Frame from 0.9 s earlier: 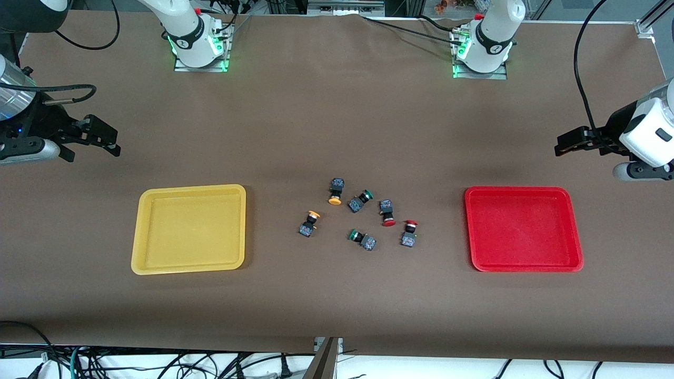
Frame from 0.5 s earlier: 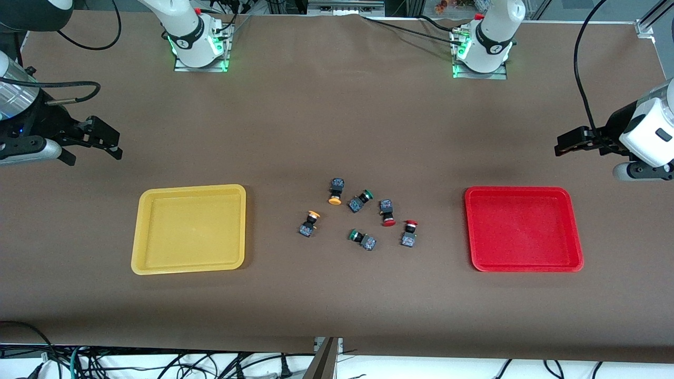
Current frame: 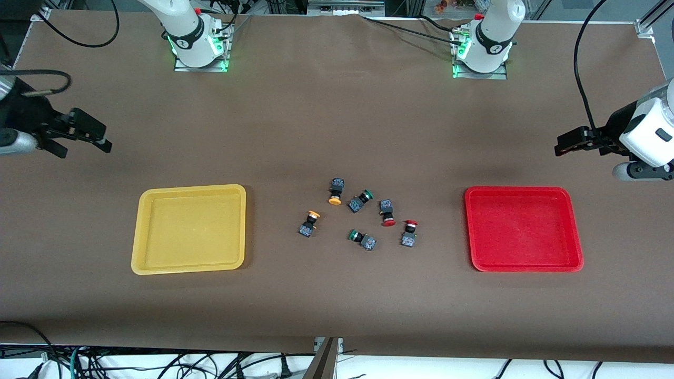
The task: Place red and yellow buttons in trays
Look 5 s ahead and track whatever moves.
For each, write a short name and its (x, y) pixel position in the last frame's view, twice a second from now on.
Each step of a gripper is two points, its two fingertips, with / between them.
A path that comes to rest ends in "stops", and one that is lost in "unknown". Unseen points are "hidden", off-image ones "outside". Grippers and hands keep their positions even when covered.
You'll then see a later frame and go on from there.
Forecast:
yellow-capped push button: (309, 223) (309, 223) (309, 223) (309, 223) (303, 224) (258, 230) (204, 241) stops
red-capped push button: (409, 234) (409, 234) (409, 234) (409, 234) (409, 234) (409, 234) (409, 234) hidden hidden (515, 238) (553, 225)
robot's left gripper: (557, 151)/(598, 150) (557, 151)/(598, 150) (551, 161)/(591, 160) (498, 185)/(535, 188) (442, 233)/(473, 234) (409, 243)/(437, 243) (396, 243)/(423, 243) (404, 244)/(418, 245) (433, 254)/(446, 254) (510, 249)/(524, 252) (544, 234)/(557, 236)
robot's right gripper: (69, 155)/(109, 150) (154, 182)/(189, 174) (261, 230)/(291, 229) (289, 231)/(316, 235) (294, 229)/(312, 233) (245, 243)/(258, 244) (190, 248)/(210, 245) (248, 230)/(277, 231) (311, 197)/(338, 203) (320, 186)/(345, 192) (323, 191)/(334, 194)

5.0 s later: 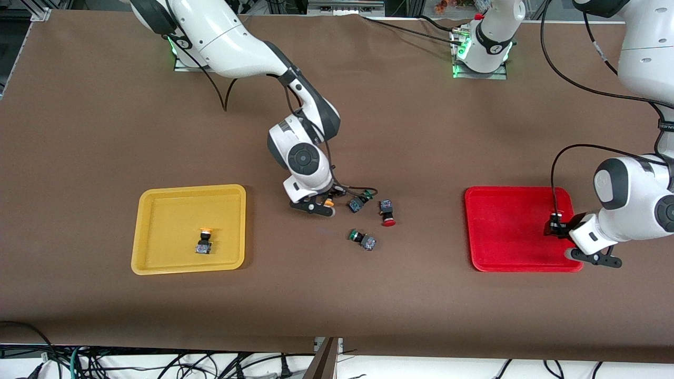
yellow-capped push button: (330, 194) (262, 212) (220, 219) stops
red-capped push button: (386, 213) (386, 213) (386, 213) (386, 213) (386, 213) hidden hidden hidden (496, 226) stops
robot's left gripper: (545, 233)/(557, 236) (543, 225)/(556, 227) (510, 233)/(537, 238) (429, 230)/(457, 232) (386, 214)/(413, 214) (375, 211)/(399, 210) (387, 217)/(398, 216) (449, 236)/(462, 237) (491, 229)/(503, 232) (488, 225)/(504, 229) (514, 216)/(548, 223)
robot's right gripper: (322, 191)/(333, 194) (256, 207)/(268, 208) (212, 214)/(232, 213) (194, 208)/(228, 205) (130, 147)/(169, 145) (97, 140)/(138, 136) (103, 130)/(145, 125) (103, 131)/(144, 126) (109, 130)/(150, 127) stops

